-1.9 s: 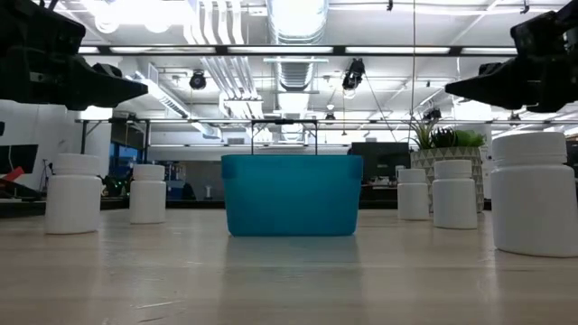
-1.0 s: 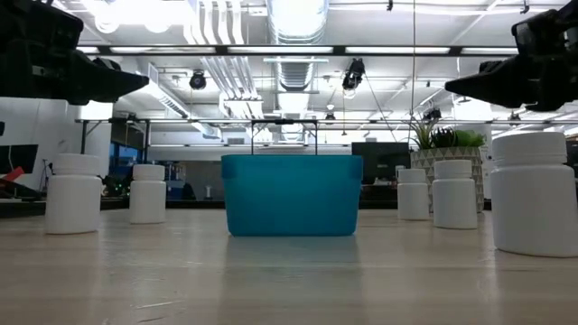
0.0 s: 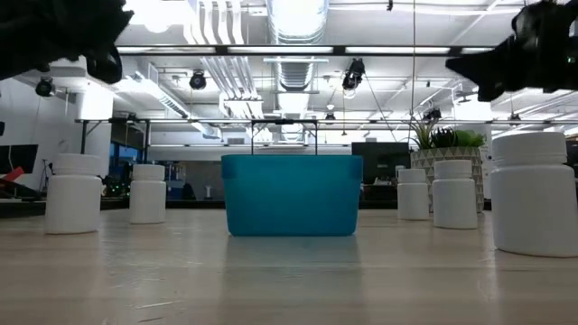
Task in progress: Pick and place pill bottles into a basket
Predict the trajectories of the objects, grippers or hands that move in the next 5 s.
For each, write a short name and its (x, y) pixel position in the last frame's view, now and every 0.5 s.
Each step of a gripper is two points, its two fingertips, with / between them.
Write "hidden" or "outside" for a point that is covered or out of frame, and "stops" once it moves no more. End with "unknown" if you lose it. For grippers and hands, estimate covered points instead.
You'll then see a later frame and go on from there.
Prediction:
robot's left gripper: (136, 13)/(129, 5) outside outside outside outside outside outside outside stops
robot's right gripper: (445, 62)/(445, 62) outside outside outside outside outside outside outside outside outside/(477, 12) outside/(496, 67)

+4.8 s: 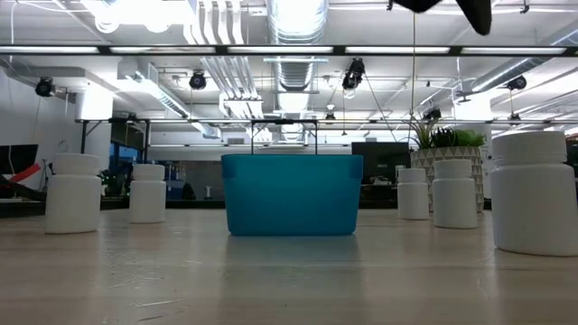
white pill bottle: (535, 194) (535, 194) (535, 194) (536, 194) (541, 193) (545, 181) (500, 143) (408, 86) (359, 99) (320, 144) (305, 159)
robot's right gripper: outside/(488, 37) (576, 70)/(494, 98) (562, 116)/(486, 132) (576, 153)/(495, 165) outside/(501, 170) outside/(517, 169) (515, 101)/(465, 113) (418, 53)/(388, 66) (365, 81)/(348, 89) (323, 130)/(309, 133) (307, 144)/(296, 146)

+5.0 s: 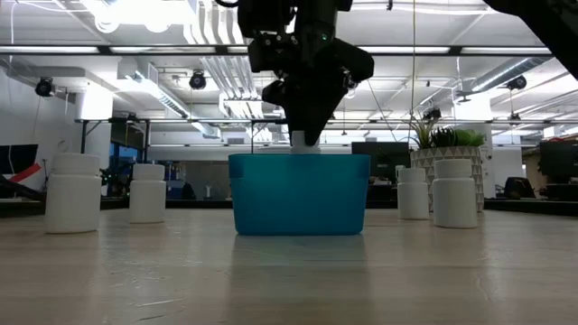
white pill bottle: (305, 159) (311, 176) hidden hidden hidden hidden hidden hidden hidden hidden hidden
robot's right gripper: (307, 144)/(296, 146) (315, 163)/(303, 165) (315, 171)/(303, 172) (322, 179)/(310, 180) (324, 178)/(309, 180) (325, 157)/(309, 160) (339, 98)/(324, 105) (374, 46)/(352, 60) (414, 39)/(386, 55) (431, 81)/(402, 94) (450, 114)/(420, 122)

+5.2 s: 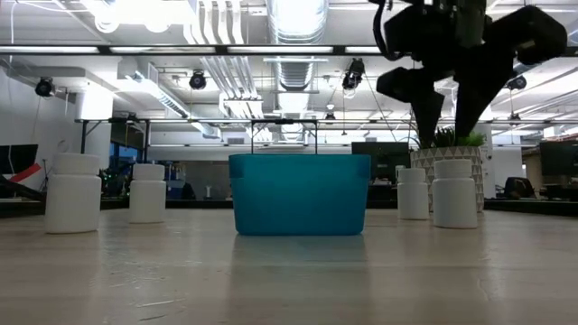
white pill bottle: (454, 194) (454, 194) (454, 194) (454, 194) (455, 191) (444, 170) (392, 111) (348, 128) (304, 144) (278, 154) hidden
robot's right gripper: (457, 139)/(426, 144) (459, 157)/(428, 160) (463, 175)/(432, 176) (463, 175)/(431, 176) (461, 177)/(438, 177) (448, 151)/(427, 154) (396, 94)/(381, 99) (338, 85)/(324, 89) (294, 119)/(282, 121) (278, 147)/(267, 148) (277, 172)/(266, 172)

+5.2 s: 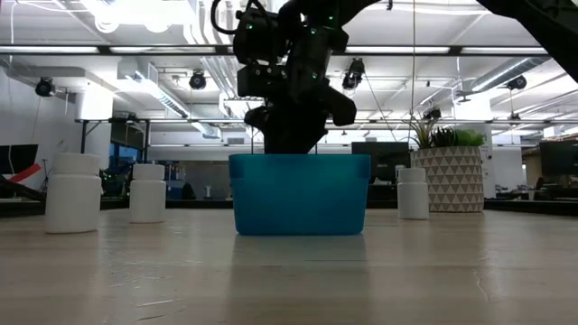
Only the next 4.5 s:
robot's right gripper: (280, 177)/(269, 176) (280, 177)/(268, 175) (281, 172)/(268, 171) (290, 125)/(278, 128) (329, 100)/(319, 108) (381, 122)/(365, 130) (399, 127)/(381, 132) (411, 158)/(392, 158) (406, 160)/(390, 161) (412, 173)/(396, 174)

